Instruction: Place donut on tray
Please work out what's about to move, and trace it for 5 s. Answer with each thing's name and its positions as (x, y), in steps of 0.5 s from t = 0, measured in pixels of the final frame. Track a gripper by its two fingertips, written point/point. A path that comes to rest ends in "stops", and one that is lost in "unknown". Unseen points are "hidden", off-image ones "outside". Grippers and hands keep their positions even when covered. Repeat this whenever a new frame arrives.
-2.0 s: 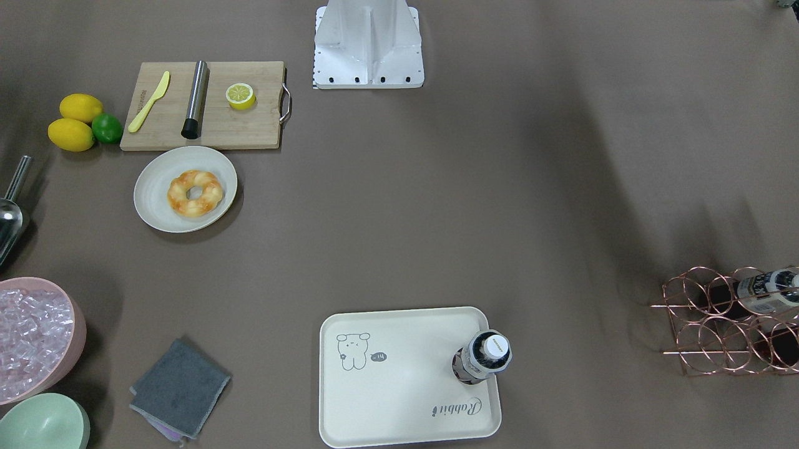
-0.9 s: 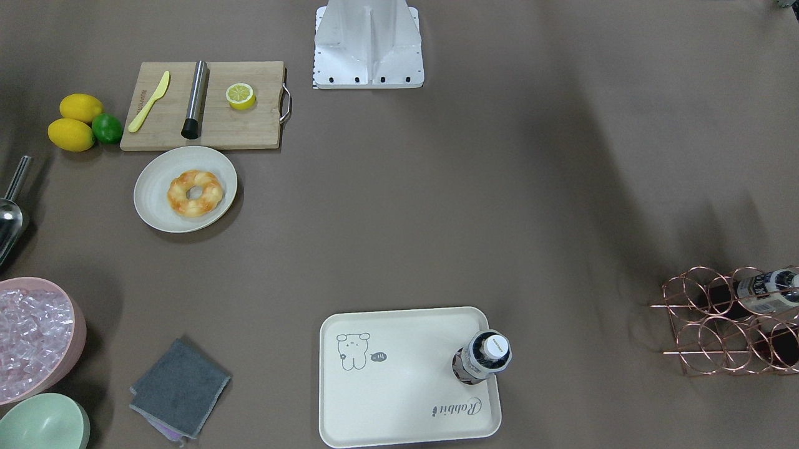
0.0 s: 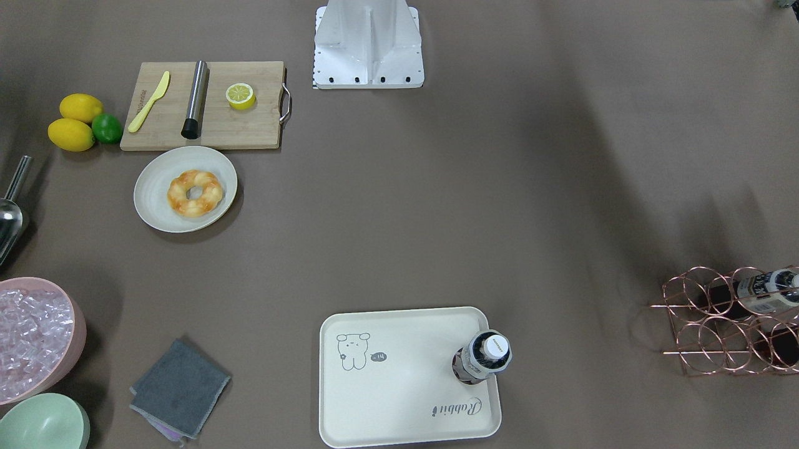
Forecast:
white round plate: (186, 190) (186, 190) (186, 190) (186, 190) (186, 190) (186, 190) (186, 190) (186, 190) (187, 192) (192, 199) (204, 209)
golden ring donut: (196, 193) (196, 193) (196, 193) (196, 193) (196, 193) (196, 193) (196, 193) (196, 193) (197, 197) (201, 207) (212, 221)
black robot gripper: outside outside outside outside outside outside (120, 207)/(117, 212) (148, 202)/(144, 207) (165, 200)/(162, 205) (159, 202)/(156, 206) (161, 207)/(158, 211)

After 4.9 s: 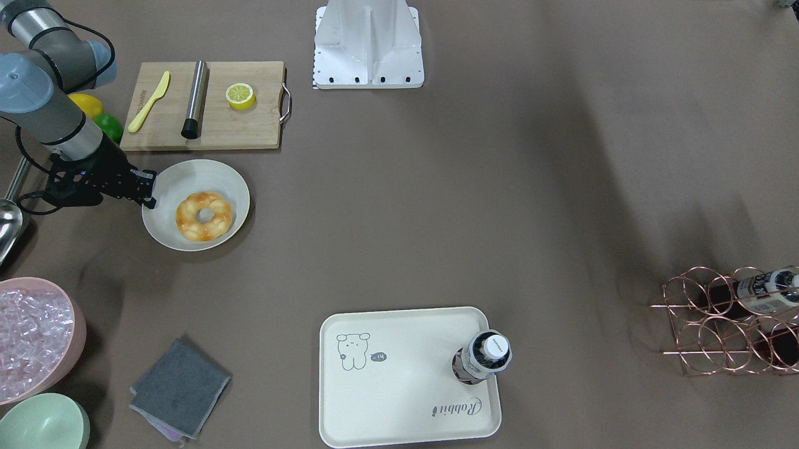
white round plate: (196, 205) (237, 231) (280, 261) (337, 313) (373, 357) (385, 376) (390, 376) stops
golden ring donut: (205, 216) (244, 244) (286, 276) (339, 329) (373, 372) (384, 390) (388, 390) stops
black robot gripper: (154, 203)/(151, 207) (193, 222)/(190, 227) (236, 244)/(232, 249) (294, 286)/(290, 292) (335, 320)/(329, 326) (349, 334)/(344, 341) (353, 334)/(347, 342) (357, 334)/(350, 343) (302, 319)/(294, 327) (227, 299)/(220, 307) outside

